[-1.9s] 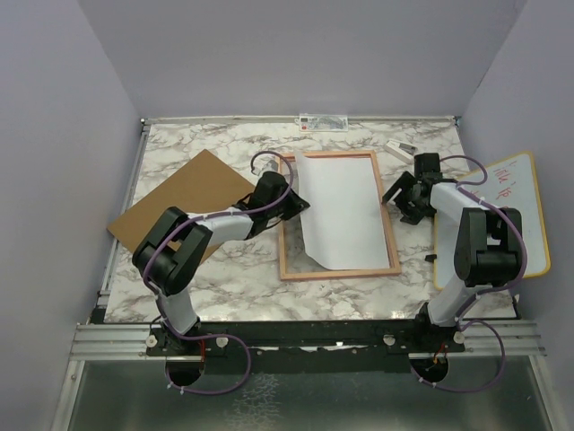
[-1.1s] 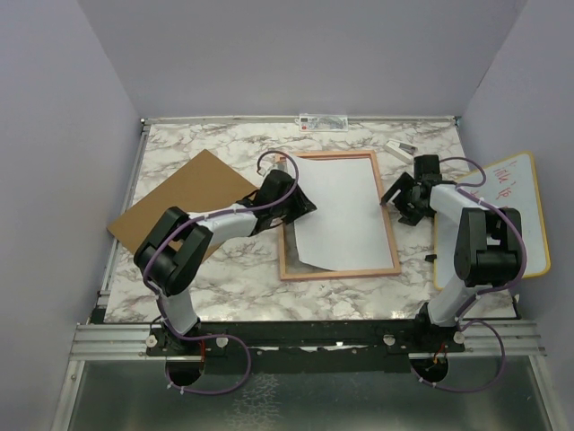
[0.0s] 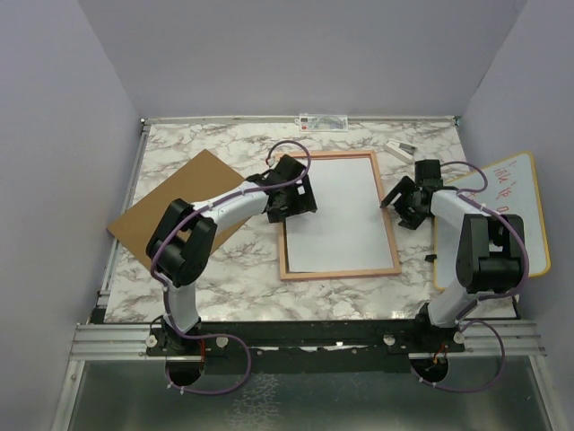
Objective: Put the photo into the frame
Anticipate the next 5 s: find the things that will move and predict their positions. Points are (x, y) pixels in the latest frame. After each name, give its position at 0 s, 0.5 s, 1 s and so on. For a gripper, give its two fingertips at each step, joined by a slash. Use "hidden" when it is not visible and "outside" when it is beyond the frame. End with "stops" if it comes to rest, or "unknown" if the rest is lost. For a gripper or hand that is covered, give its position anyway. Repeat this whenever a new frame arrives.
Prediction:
brown backing board: (190, 214) (190, 214) (190, 214) (190, 214) (190, 214) (190, 214) (191, 213) (197, 212) (250, 232) (253, 232) (258, 228)
robot's left gripper: (286, 219)/(314, 211) (250, 184)/(280, 181) (178, 157)/(205, 150) (171, 167)/(194, 158) (173, 167)/(191, 159) (181, 168)/(193, 160) (181, 167)/(191, 161) (186, 174)/(196, 167) (229, 191)/(239, 185) (231, 194)/(240, 187) (216, 175)/(235, 167)
robot's right gripper: (383, 206)/(400, 223) (387, 198)/(404, 214) (317, 176)/(334, 189) (244, 191)/(262, 204) (242, 203)/(259, 218) (238, 200)/(255, 214) (236, 197)/(253, 209) (244, 177)/(258, 191) (292, 184)/(304, 201) (299, 187)/(305, 193) (305, 183)/(305, 183)

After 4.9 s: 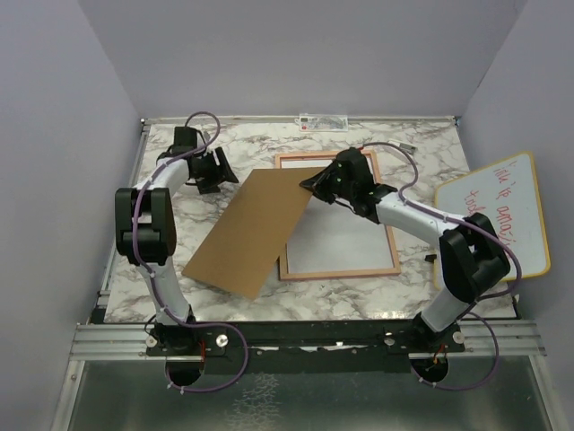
white photo sheet: (334, 215) (334, 215) (338, 215) (339, 215) (339, 215) (339, 215) (339, 215) (339, 215) (338, 215) (327, 213) (314, 212)
wooden picture frame: (333, 214) (333, 214) (338, 214) (339, 214) (339, 214) (339, 214) (339, 214) (339, 214) (338, 214) (327, 212) (313, 211)
brown backing board: (257, 228) (263, 226) (267, 224) (267, 224) (256, 219) (242, 212) (230, 195) (254, 157) (286, 150) (293, 154) (293, 160)
robot's left gripper: (221, 189)/(237, 181) (264, 157)/(292, 164) (280, 209)/(309, 228) (280, 212)/(304, 225) (278, 225)/(285, 229) (264, 217)/(264, 217) (234, 187)/(234, 187) (255, 138)/(255, 138) (278, 123)/(278, 123) (276, 130)/(276, 130) (268, 147)/(268, 147)
robot's right gripper: (303, 185)/(303, 185) (314, 181)/(315, 182) (320, 179)/(320, 179) (317, 182)/(318, 182) (312, 181)/(313, 182) (297, 155)/(312, 177) (348, 118)/(367, 140) (384, 183)/(410, 199) (372, 201)/(396, 217) (354, 193)/(372, 210) (347, 193)/(356, 214)

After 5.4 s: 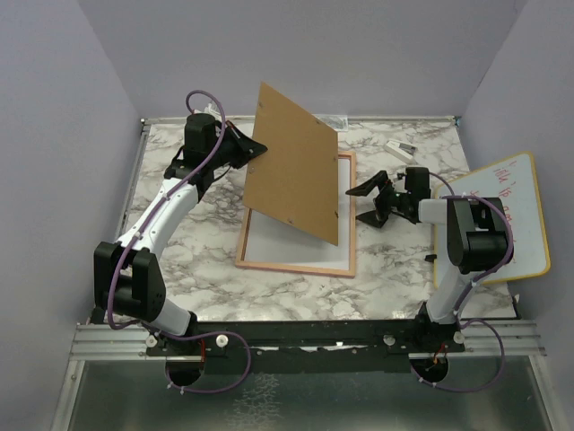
brown backing board: (293, 165) (298, 176) (299, 185) (302, 190) (304, 195) (305, 198) (307, 196) (306, 195) (307, 193) (311, 195) (310, 200)
robot's left gripper: (266, 147)/(266, 147) (271, 156)/(271, 156) (272, 162)/(272, 162) (276, 169)/(276, 169) (277, 181)/(278, 180) (276, 189)/(276, 189) (278, 185)/(278, 185) (277, 183)/(277, 183) (282, 184)/(282, 184) (286, 187)/(288, 185) (275, 201)/(291, 189)
robot's right gripper: (348, 193)/(356, 216) (357, 187)/(368, 210) (359, 191)/(372, 215) (359, 192)/(372, 215) (359, 192)/(371, 216) (359, 193)/(371, 217) (358, 194)/(371, 217) (358, 195)/(370, 218) (357, 195)/(368, 218) stops

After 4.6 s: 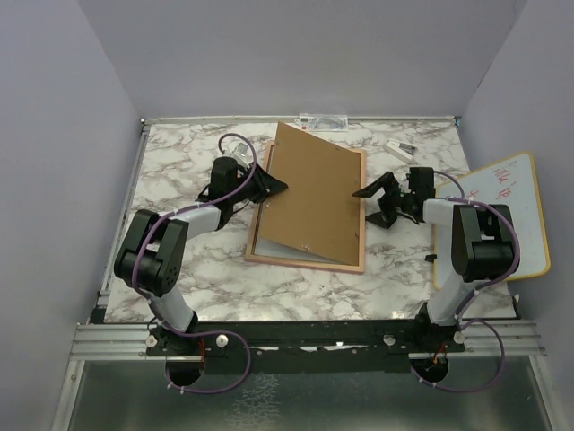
brown backing board: (311, 196) (309, 201) (309, 201) (309, 206) (309, 206) (310, 206) (311, 209) (313, 214) stops
robot's left gripper: (285, 188)/(288, 186) (274, 200)/(292, 189) (271, 201)/(295, 194) (257, 201)/(285, 197) (252, 196)/(280, 193) (254, 201)/(264, 200) (259, 210)/(260, 210) (260, 219)/(264, 218) stops
robot's right gripper: (354, 195)/(364, 217) (354, 196)/(364, 217) (354, 196)/(364, 217) (354, 196)/(364, 217) (354, 198)/(364, 217) (356, 205)/(368, 217) (333, 208)/(346, 219) (284, 245)/(293, 252) (262, 240)/(268, 245) (257, 238)/(264, 244) (260, 236)/(267, 238)

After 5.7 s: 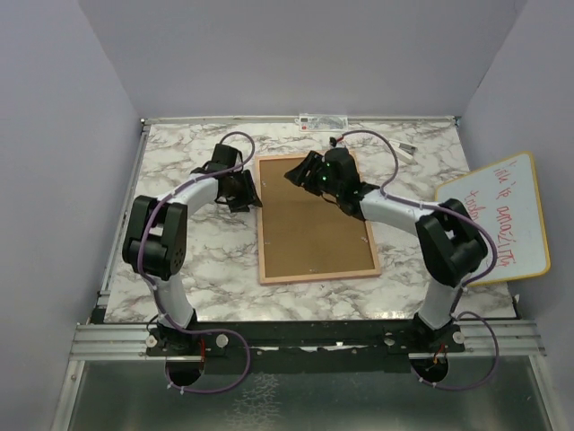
robot's right gripper: (285, 176)/(296, 182) (262, 172)/(272, 175) (257, 181)/(266, 183) (256, 183)/(263, 185) (254, 183)/(261, 184) (254, 187)/(259, 186) (259, 180)/(266, 182) (313, 158)/(325, 164) (329, 181)/(343, 187) (335, 181)/(347, 185) (340, 180)/(352, 184)

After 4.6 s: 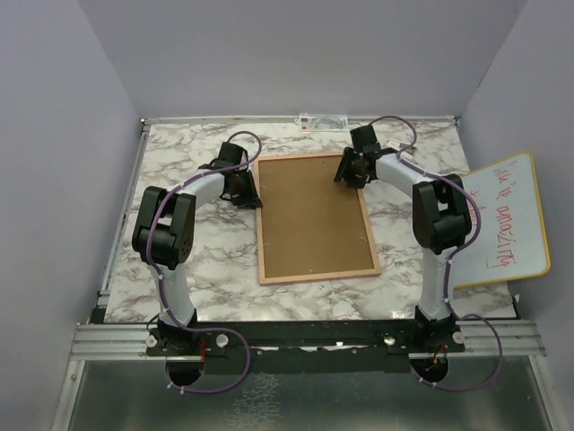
robot's left gripper: (256, 207)/(260, 205) (256, 207)/(260, 205) (256, 207)/(260, 205) (256, 207)/(260, 205) (256, 207)/(260, 205) (256, 207)/(260, 205) (255, 206)/(260, 205) (247, 213)/(263, 207) (253, 222)/(259, 220) stops
robot's right gripper: (337, 180)/(348, 185) (341, 180)/(353, 184) (343, 179)/(354, 181) (341, 167)/(353, 170) (338, 174)/(350, 177) (343, 177)/(353, 180) (345, 175)/(358, 179) (348, 234)/(361, 237) (352, 240)/(365, 243) (354, 235)/(366, 238) (354, 235)/(366, 237)

